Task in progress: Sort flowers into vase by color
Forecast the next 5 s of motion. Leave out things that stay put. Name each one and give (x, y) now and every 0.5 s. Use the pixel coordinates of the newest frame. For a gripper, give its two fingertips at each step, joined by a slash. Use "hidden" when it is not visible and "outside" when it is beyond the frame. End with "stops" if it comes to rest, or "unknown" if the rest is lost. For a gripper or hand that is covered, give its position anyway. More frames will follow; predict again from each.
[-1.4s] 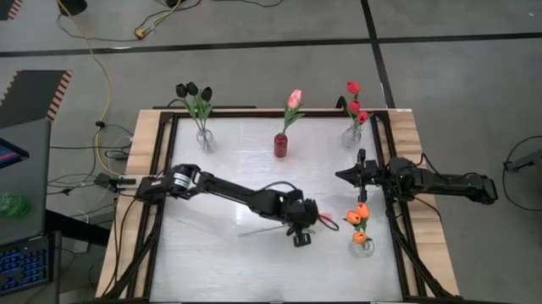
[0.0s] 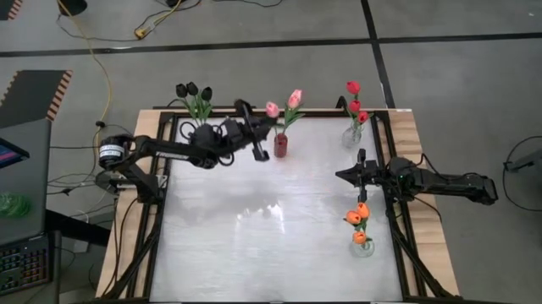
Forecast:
pink tulip: (274, 124) (273, 117) (272, 109) (276, 111) (278, 126) (278, 132) stops
robot's left gripper: (278, 116)/(278, 116) (272, 99)/(272, 99) (274, 100)/(274, 100) (279, 103)/(279, 103) (282, 111)/(285, 117) (279, 112)/(283, 119) (263, 112)/(267, 120) (273, 116)/(277, 124) (263, 114)/(270, 125) (240, 127)/(244, 137) (216, 154)/(216, 154)

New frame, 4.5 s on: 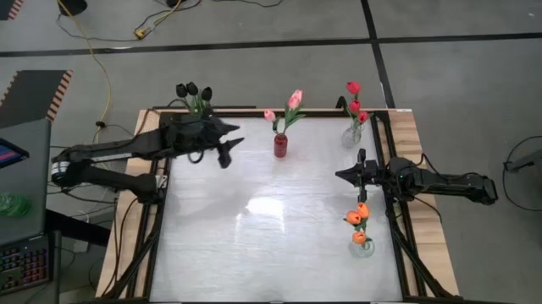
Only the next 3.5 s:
robot's left gripper: (240, 127)/(244, 137) (216, 154)/(216, 154) (205, 162)/(205, 162) (211, 167)/(211, 167) stops

